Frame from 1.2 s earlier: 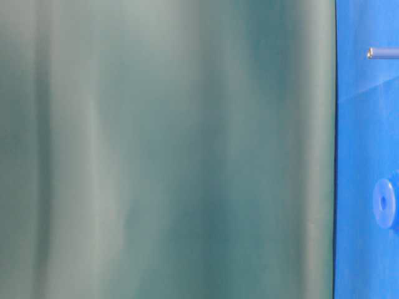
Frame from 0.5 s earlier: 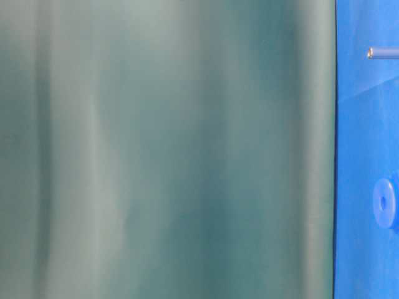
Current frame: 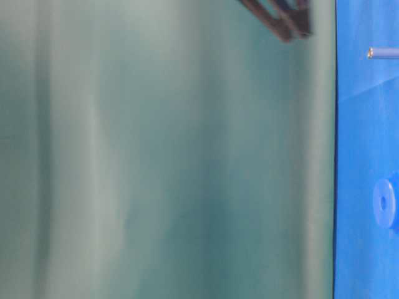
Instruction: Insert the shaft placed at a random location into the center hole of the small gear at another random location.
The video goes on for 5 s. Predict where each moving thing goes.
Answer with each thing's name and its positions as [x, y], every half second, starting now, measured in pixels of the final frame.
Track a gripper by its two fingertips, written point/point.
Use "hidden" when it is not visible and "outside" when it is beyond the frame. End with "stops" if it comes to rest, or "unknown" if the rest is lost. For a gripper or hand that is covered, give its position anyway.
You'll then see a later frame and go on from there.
light blue shaft: [393, 54] [393, 54] [393, 54] [393, 52] [355, 53] [333, 87] [337, 147] [348, 177] [359, 207] [350, 209] [327, 208]
black robot gripper: [305, 35]/[287, 40] [381, 58]/[356, 55] [386, 62]/[363, 60] [377, 61]/[369, 62] [337, 61]/[331, 62] [315, 95]/[310, 95] [319, 156]/[314, 156] [329, 187]/[324, 186] [340, 219]/[335, 217] [330, 220]/[325, 219] [308, 218]/[303, 216]

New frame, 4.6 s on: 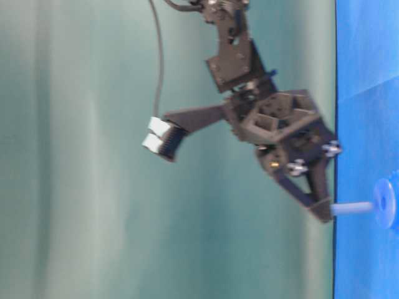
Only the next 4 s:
light blue shaft: [347, 209] [321, 207] [336, 207] [350, 206] [343, 207] [354, 206] [384, 204] [396, 202] [398, 202]
black robot gripper: [327, 220]/[322, 218] [302, 217]/[297, 216] [317, 218]/[312, 216] [331, 218]/[326, 217] [324, 219]/[319, 217] [335, 217]/[330, 215] [365, 214]/[360, 213] [378, 213]/[373, 211] [380, 212]/[375, 211]

